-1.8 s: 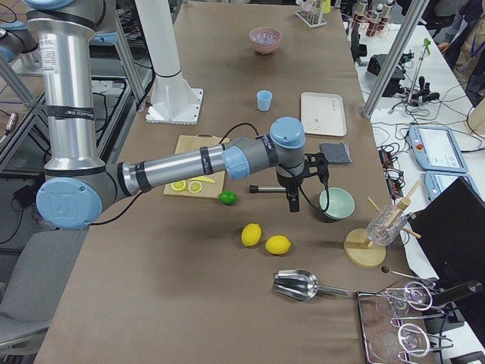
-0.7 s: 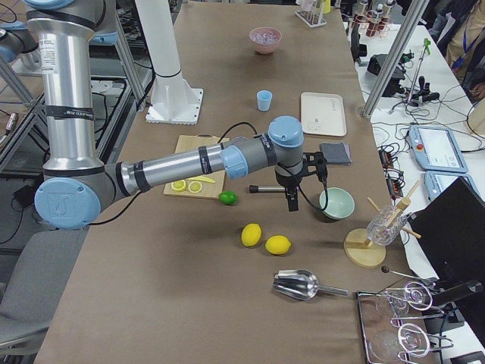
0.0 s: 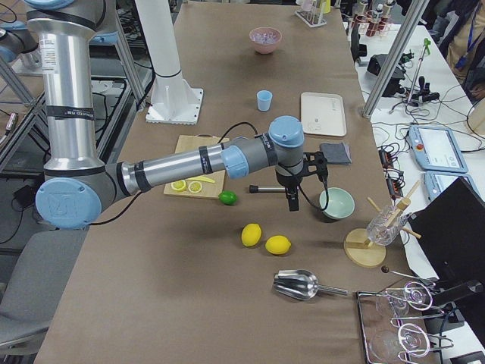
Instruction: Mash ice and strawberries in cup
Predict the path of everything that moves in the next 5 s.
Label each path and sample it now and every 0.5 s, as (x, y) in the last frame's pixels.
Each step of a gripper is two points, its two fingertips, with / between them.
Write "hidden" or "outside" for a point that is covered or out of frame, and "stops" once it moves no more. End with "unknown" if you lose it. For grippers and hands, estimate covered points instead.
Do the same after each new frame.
robot's left gripper: outside/(304, 1) outside/(301, 2) (301, 2)/(298, 8) (292, 21)/(288, 25) (284, 31)/(277, 35) (277, 36)/(270, 40) (276, 39)/(269, 43) (275, 40)/(267, 44) (274, 40)/(265, 44) (272, 42)/(268, 44) (272, 40)/(272, 40)
robot's right gripper: (290, 186)/(294, 209) (289, 186)/(293, 209) (287, 188)/(290, 211) (283, 191)/(286, 214) stops

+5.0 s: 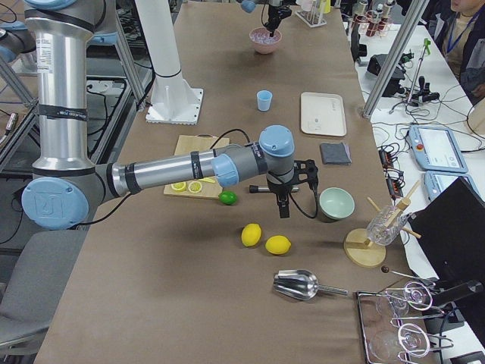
clear ice cube: (265, 40) (265, 40) (265, 40) (265, 40) (265, 40) (265, 40) (265, 40) (265, 40) (266, 37) (271, 35) (278, 36)
robot's left gripper: (272, 40)/(272, 40) (275, 37)/(269, 40) (276, 36)/(266, 40) (275, 39)/(264, 43) (274, 40)/(264, 44) (275, 40)/(263, 44) (273, 41)/(263, 44) (269, 43)/(266, 44) (268, 42)/(266, 43) (272, 40)/(269, 40) (285, 36)/(282, 37)

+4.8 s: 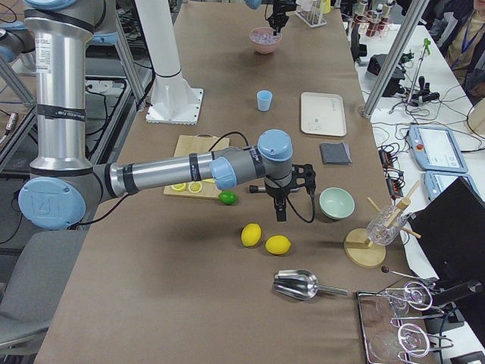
clear ice cube: (275, 33) (281, 38) (286, 44) (277, 64) (269, 83) hidden hidden hidden hidden hidden hidden
robot's left gripper: (278, 38)/(275, 39) (290, 37)/(287, 37) (289, 49)/(286, 49) (283, 71)/(280, 72) (270, 87)/(268, 87) (263, 93)/(261, 93) (266, 92)/(259, 93) (280, 80)/(269, 82) (295, 64)/(283, 65) (301, 47)/(289, 48) (293, 35)/(281, 36)

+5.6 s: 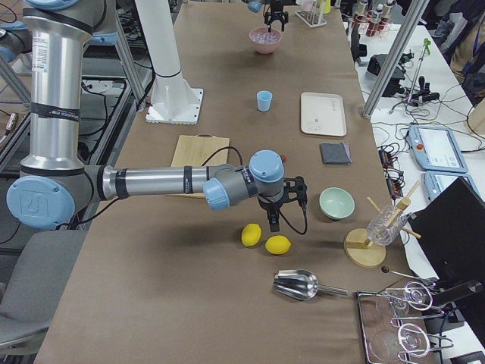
robot's left gripper: (283, 34)/(270, 35) (276, 40)/(264, 40) (273, 46)/(261, 46) (273, 46)/(260, 46) (271, 46)/(258, 45) (268, 45)/(257, 45) (266, 45)/(256, 45) (262, 46)/(261, 46) (265, 42)/(265, 42) (272, 42)/(264, 42) (274, 41)/(262, 41)

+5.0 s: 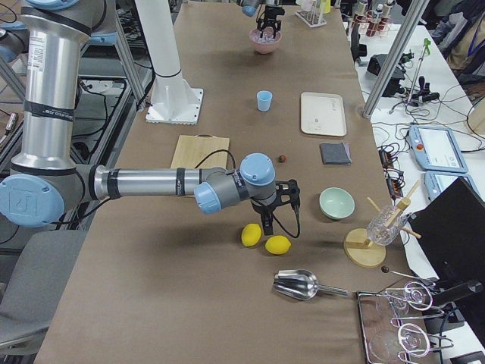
robot's left gripper: (274, 41)/(262, 41) (272, 43)/(263, 42) (271, 46)/(261, 46) (270, 47)/(260, 46) (267, 48)/(262, 47) (265, 45)/(265, 45) (266, 42)/(266, 42) stops

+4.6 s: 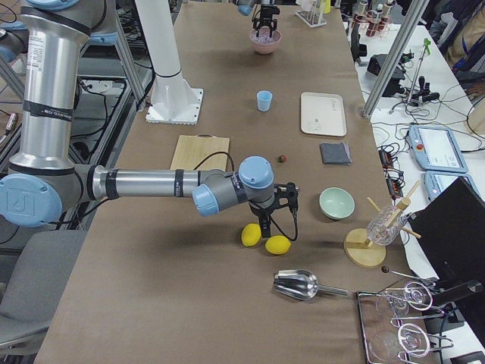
robot's left gripper: (270, 40)/(258, 40) (267, 44)/(258, 44) (266, 45)/(259, 45) (268, 43)/(257, 43) (268, 43)/(256, 43) (268, 44)/(255, 44) (262, 46)/(258, 46) (258, 44)/(258, 44) (259, 43)/(258, 43) (264, 38)/(255, 38) (270, 37)/(258, 38)

